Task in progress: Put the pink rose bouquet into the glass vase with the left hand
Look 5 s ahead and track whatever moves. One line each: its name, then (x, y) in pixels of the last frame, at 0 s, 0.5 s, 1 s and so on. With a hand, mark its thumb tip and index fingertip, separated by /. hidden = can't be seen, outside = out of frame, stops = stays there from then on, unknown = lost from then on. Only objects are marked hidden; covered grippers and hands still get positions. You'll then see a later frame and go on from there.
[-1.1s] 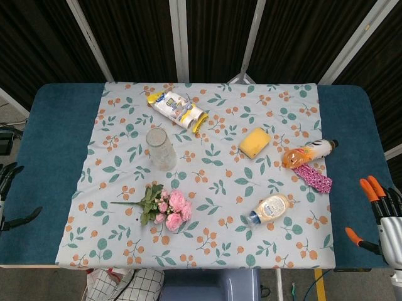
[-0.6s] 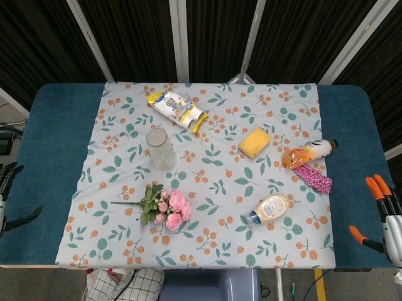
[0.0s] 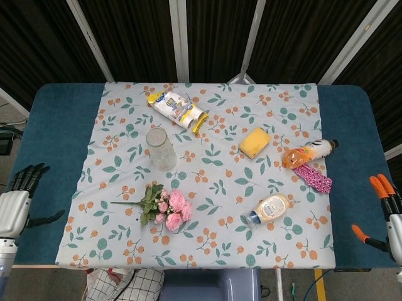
pink rose bouquet: (163, 206) (163, 206) (163, 206) (163, 206) (163, 207) (163, 207) (164, 203) (165, 187) (162, 145) (157, 100) (165, 92)
left robot hand: (64, 211)/(50, 167) (106, 216)/(106, 173) (138, 221)/(142, 181) (163, 223)/(169, 184) (166, 225)/(175, 189) (167, 219)/(173, 192) (167, 211)/(172, 188) (161, 196)/(169, 165) (152, 161)/(160, 122) (144, 117)/(151, 83) (151, 106)/(157, 78)
right robot hand: (352, 226)/(371, 177) (354, 225)/(373, 177) (356, 224)/(377, 176) (359, 223)/(381, 176) (361, 223)/(384, 175) (362, 222)/(386, 175) (362, 222)/(387, 175) (362, 222)/(387, 175) (363, 221)/(388, 175) (366, 219)/(393, 174) (369, 218)/(398, 175)

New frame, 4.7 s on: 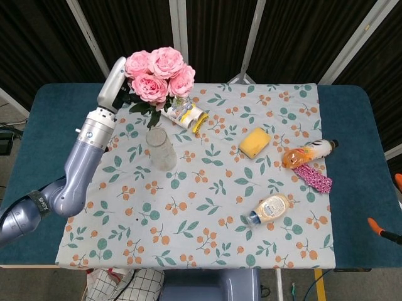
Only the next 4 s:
pink rose bouquet: (156, 85) (171, 97) (161, 105) (158, 117) (153, 129) (143, 134) (139, 134) stops
left robot hand: (142, 99)/(148, 71) (156, 110)/(162, 83) (146, 119)/(153, 92) (142, 132)/(154, 94) (135, 146)/(146, 98) (113, 157)/(114, 108) (68, 184)/(56, 138) (43, 207)/(24, 162) (41, 214)/(19, 171)
right robot hand: (369, 218)/(396, 174) (370, 218)/(400, 175) (369, 219)/(398, 174) (368, 219)/(395, 174) (366, 219)/(393, 174) (364, 220)/(392, 174) (360, 222)/(385, 175) (353, 223)/(373, 176) (347, 222)/(366, 176)

